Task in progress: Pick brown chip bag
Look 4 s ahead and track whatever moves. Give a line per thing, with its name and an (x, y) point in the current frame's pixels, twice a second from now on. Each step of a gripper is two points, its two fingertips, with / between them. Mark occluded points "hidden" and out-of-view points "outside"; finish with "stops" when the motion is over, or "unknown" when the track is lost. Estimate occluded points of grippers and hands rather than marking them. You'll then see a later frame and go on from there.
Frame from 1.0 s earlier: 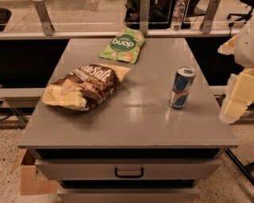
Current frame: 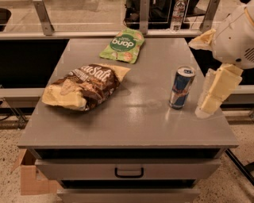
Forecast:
brown chip bag: (85, 87) (85, 87) (85, 87) (85, 87) (85, 87) (85, 87) (84, 86) (84, 86) (84, 82)
robot gripper: (190, 44)/(200, 115) (161, 47)/(168, 120) (132, 50)/(137, 125) (103, 53)/(108, 129) (84, 58)/(91, 130) (72, 64)/(80, 129) (66, 71)/(74, 121) (70, 80)/(75, 108) (73, 79)/(77, 95)

